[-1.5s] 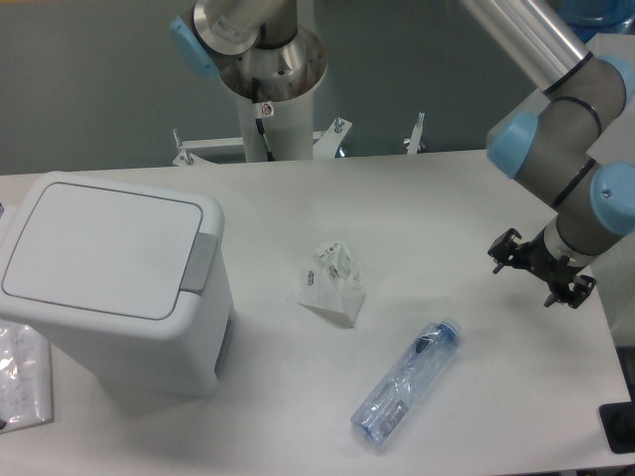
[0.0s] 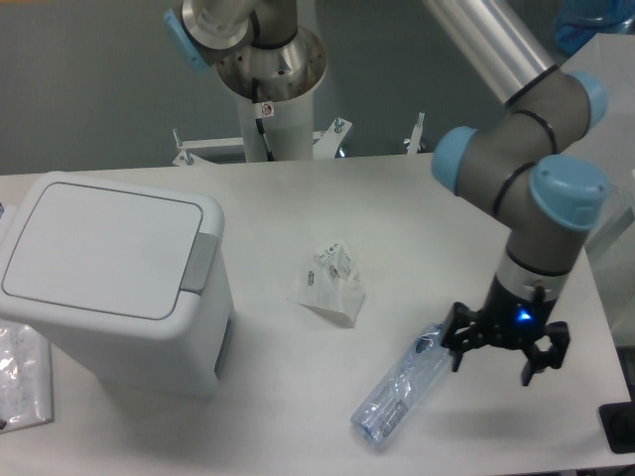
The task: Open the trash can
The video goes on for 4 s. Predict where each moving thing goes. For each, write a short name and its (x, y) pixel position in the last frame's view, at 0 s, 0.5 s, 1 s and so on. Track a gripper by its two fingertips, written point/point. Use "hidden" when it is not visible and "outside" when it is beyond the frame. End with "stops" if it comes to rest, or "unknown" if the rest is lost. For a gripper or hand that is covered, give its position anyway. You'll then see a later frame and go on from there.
white trash can lid: (102, 250) (102, 250) (102, 250) (102, 250) (102, 250) (102, 250) (20, 198) stops
gripper: (526, 384)/(460, 371) (458, 384)/(391, 373) (369, 348)/(299, 328) (312, 316)/(236, 289) (277, 291)/(206, 263) (276, 299)/(207, 272) (278, 306)/(210, 280) (287, 307)/(217, 280) (414, 296)/(341, 273)

